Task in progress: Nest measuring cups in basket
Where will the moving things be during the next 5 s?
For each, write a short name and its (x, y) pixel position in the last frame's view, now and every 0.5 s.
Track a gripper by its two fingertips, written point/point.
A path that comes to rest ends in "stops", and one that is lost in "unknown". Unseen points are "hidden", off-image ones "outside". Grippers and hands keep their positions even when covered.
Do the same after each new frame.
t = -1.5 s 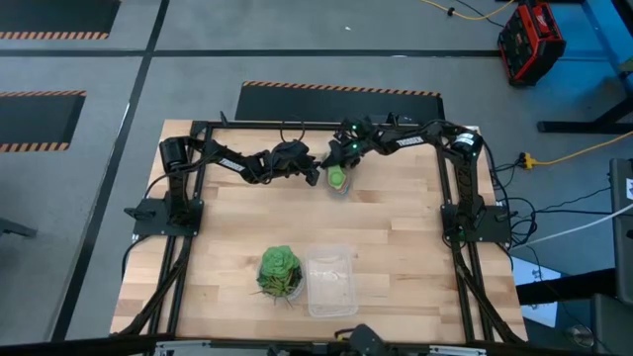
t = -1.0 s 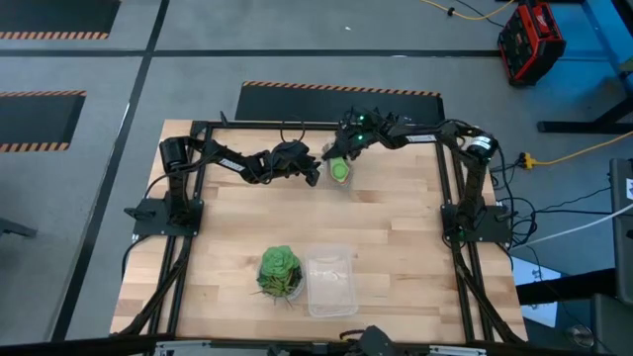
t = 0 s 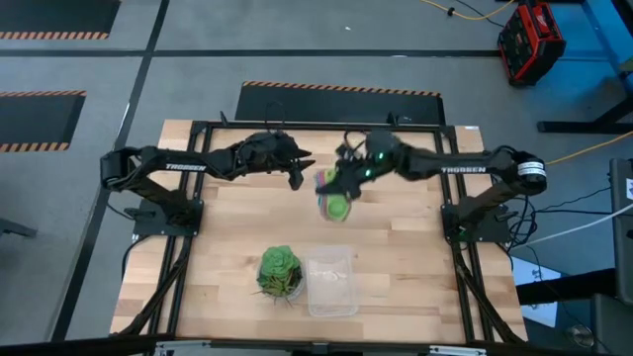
nested colorful measuring cups: (333, 196) (340, 222) (347, 248) (351, 256) (346, 261) (341, 268) (340, 272) stops
robot's left gripper: (312, 153)/(315, 160) (316, 170)/(319, 178) stops
robot's right gripper: (317, 188)/(317, 186) (311, 246)/(311, 243) (330, 252)/(329, 252) (343, 239)/(343, 239) (339, 245)/(340, 246) (336, 252)/(337, 253) (336, 253)/(336, 255) (334, 259)/(335, 261) stops

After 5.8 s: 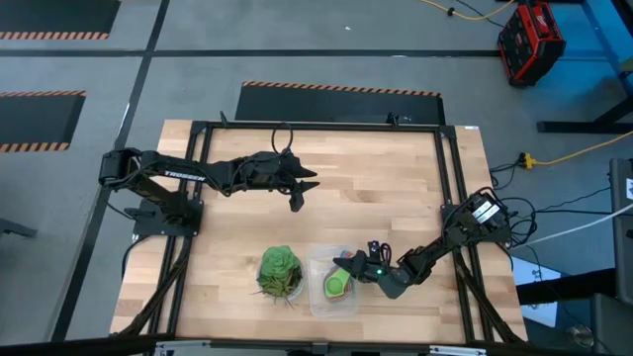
robot's right gripper: (334, 259)/(335, 261) (333, 258)/(335, 261) (339, 255)/(341, 257) (345, 257)/(347, 258) (356, 254)/(356, 255) (362, 246)/(362, 247) (362, 246)/(363, 245) (350, 243)/(355, 237) (333, 250)/(338, 243) (332, 255)/(337, 247) (350, 244)/(355, 234)

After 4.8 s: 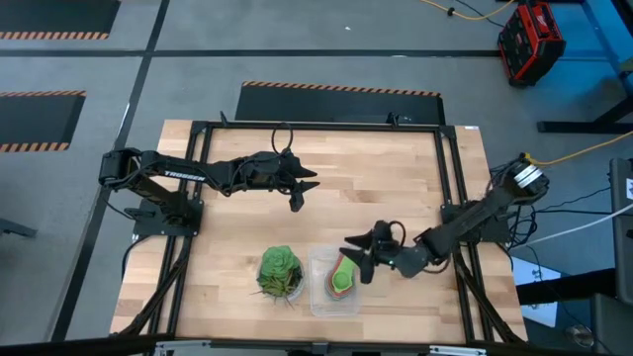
robot's left gripper: (317, 175)/(320, 182) (314, 170)/(316, 179) (306, 174)/(307, 184) (306, 175)/(307, 184) (306, 175)/(307, 184) (305, 170)/(306, 179) (266, 157)/(267, 168) (229, 167)/(229, 177) (231, 177)/(231, 187) (243, 185)/(243, 194) (251, 190)/(251, 199)
robot's right gripper: (339, 249)/(343, 239) (357, 247)/(362, 237) (359, 241)/(365, 230) (355, 248)/(362, 237) (355, 246)/(361, 236) (356, 229)/(361, 218) (384, 190)/(388, 176) (419, 169)/(422, 155) stops

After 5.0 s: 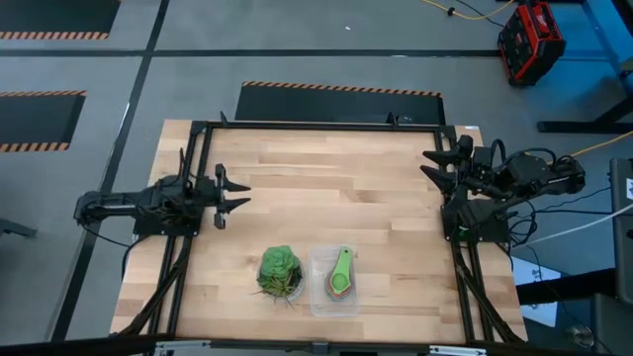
robot's right gripper: (421, 166)/(424, 153) (423, 165)/(425, 153) (436, 165)/(436, 164) (430, 182)/(430, 182) (410, 199)/(410, 199) (402, 209)/(402, 208) (402, 206)/(402, 206) (398, 201)/(398, 201) stops

